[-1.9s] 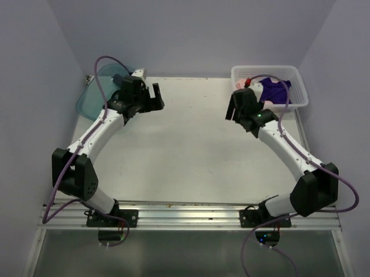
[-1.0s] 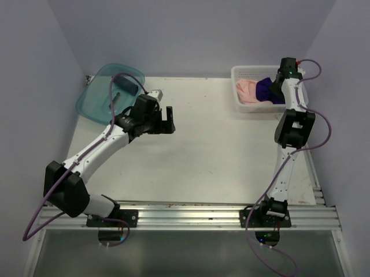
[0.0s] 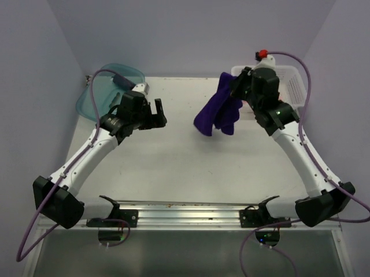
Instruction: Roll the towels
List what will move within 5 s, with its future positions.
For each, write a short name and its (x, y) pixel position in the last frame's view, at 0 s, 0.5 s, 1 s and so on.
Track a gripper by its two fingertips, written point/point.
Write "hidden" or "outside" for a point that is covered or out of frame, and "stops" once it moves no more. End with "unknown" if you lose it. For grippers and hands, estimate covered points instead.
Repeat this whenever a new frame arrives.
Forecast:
purple towel: (221, 108) (193, 140) (181, 154) (175, 138) (166, 113) (180, 124) (194, 140) (194, 140) (195, 143) (193, 146) (193, 146)
robot's left gripper: (146, 123)/(166, 120) (137, 126)/(156, 123) (153, 158)/(171, 158) (162, 160)/(166, 160) (154, 105)/(154, 105) (136, 103)/(155, 102) (147, 136)/(160, 135) (155, 132)/(162, 132) (152, 142)/(152, 142) (152, 152)/(152, 152) (153, 151)/(153, 151)
robot's right gripper: (231, 83)/(231, 83) (202, 138)/(213, 138) (194, 144)/(207, 144) (192, 141)/(192, 141) (185, 101)/(185, 101) (222, 124)/(230, 126) (225, 138)/(235, 140) (217, 138)/(227, 140) (193, 121)/(202, 120) (188, 126)/(197, 125) (189, 126)/(189, 125)

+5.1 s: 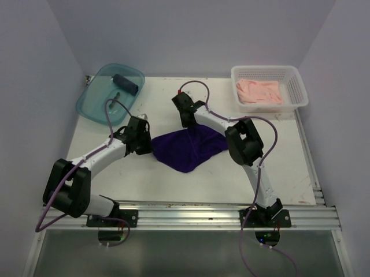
purple towel: (193, 147) (193, 120) (185, 102) (185, 122) (185, 131) (187, 129) (190, 126) (191, 124) (191, 141) (191, 165) (190, 156)
robot's left gripper: (153, 151)/(153, 151) (154, 101)/(154, 101) (137, 105)/(137, 105) (144, 156)/(144, 156) (139, 150)/(139, 150) (139, 151)/(139, 151) (136, 132)/(136, 132) (109, 90)/(109, 90) (78, 111)/(78, 111) (120, 123)/(120, 123) (133, 124)/(133, 124)
robot's right gripper: (190, 125)/(190, 125) (200, 77)/(200, 77) (231, 93)/(240, 95) (237, 152)/(247, 156) (235, 151)/(244, 155) (239, 144)/(245, 148) (249, 127)/(249, 127) (271, 108)/(271, 108) (305, 126)/(305, 126) (267, 137)/(267, 137) (249, 130)/(249, 130)

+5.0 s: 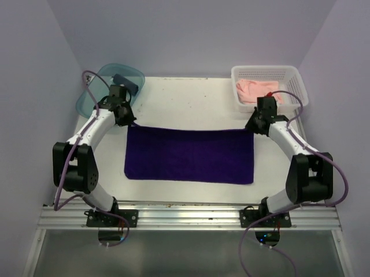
robot's left gripper: (132, 123)/(132, 123) (129, 134)/(129, 134) (130, 151)/(130, 151) (130, 150)/(130, 150) (130, 154)/(130, 154) (128, 150)/(132, 148) (138, 148)/(142, 147) (144, 151)/(147, 150) (168, 158)/(171, 158) (154, 150)/(158, 150) (151, 167)/(153, 167)
robot's right gripper: (248, 128)/(249, 128) (249, 136)/(249, 136) (248, 158)/(248, 158) (248, 161)/(249, 161) (248, 167)/(248, 167) (248, 161)/(256, 165) (249, 160)/(253, 163) (252, 154)/(252, 155) (261, 132)/(261, 132) (223, 134)/(223, 134) (180, 153)/(180, 153)

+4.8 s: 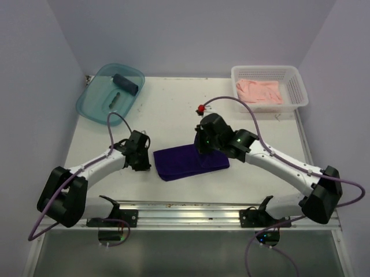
purple towel: (191, 159) (188, 161) (187, 162) (186, 162) (186, 162) (186, 162) (186, 161) stops
robot's left gripper: (147, 168)/(149, 168) (155, 165)/(156, 165) (155, 165)/(156, 165) (153, 166)/(154, 165) (147, 157)/(150, 156) (154, 164)/(158, 163) (158, 164)/(158, 164) (152, 164)/(158, 163) (151, 150)/(158, 149) (156, 150)/(156, 150) (152, 149)/(153, 149)
robot's right gripper: (196, 145)/(196, 145) (167, 160)/(167, 160) (165, 155)/(165, 155) (157, 156)/(165, 152) (180, 140)/(182, 139) (190, 157)/(192, 156) (184, 149)/(185, 148) (182, 144)/(183, 144) (187, 138)/(188, 138) (201, 143)/(203, 142) (201, 141)/(202, 141)

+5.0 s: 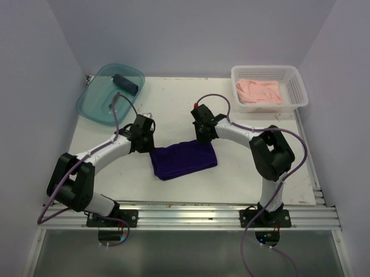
purple towel: (184, 159) (184, 159) (191, 166) (190, 161) (190, 160) (191, 157) (187, 152) (187, 152) (187, 152) (187, 151) (187, 148)
robot's left gripper: (152, 150)/(153, 150) (148, 148)/(155, 148) (164, 167)/(169, 167) (175, 137)/(179, 137) (169, 132)/(175, 132) (175, 145)/(180, 145) (168, 135)/(176, 135) (163, 175)/(174, 176) (164, 177)/(174, 177) (169, 176)/(170, 176) (172, 168)/(172, 168)
robot's right gripper: (200, 141)/(202, 141) (202, 143)/(203, 143) (216, 161)/(218, 161) (207, 175)/(208, 175) (198, 152)/(200, 152) (198, 146)/(199, 146) (200, 140)/(207, 140) (199, 180)/(208, 179) (197, 182)/(204, 181) (198, 180)/(200, 180) (200, 173)/(200, 173)

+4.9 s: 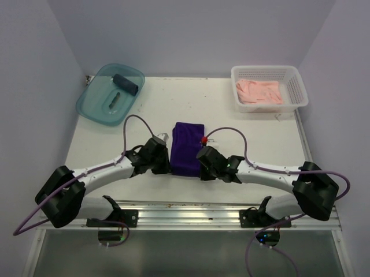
purple towel: (187, 149) (187, 143) (187, 141) (187, 142) (186, 145) (187, 143) stops
robot's left gripper: (172, 171)/(172, 171) (176, 148)/(176, 148) (174, 143)/(174, 143) (174, 145)/(174, 145) (168, 166)/(168, 166) (174, 151)/(174, 151) (172, 151)/(175, 150) (173, 139)/(176, 138) (180, 145)/(181, 145) (179, 138)/(180, 138) (175, 157)/(176, 157)
robot's right gripper: (200, 175)/(200, 175) (200, 155)/(200, 155) (200, 147)/(200, 147) (199, 148)/(200, 148) (199, 166)/(199, 166) (200, 154)/(201, 154) (200, 152)/(204, 151) (203, 144)/(205, 143) (202, 145)/(203, 145) (202, 139)/(203, 139) (199, 145)/(199, 145)

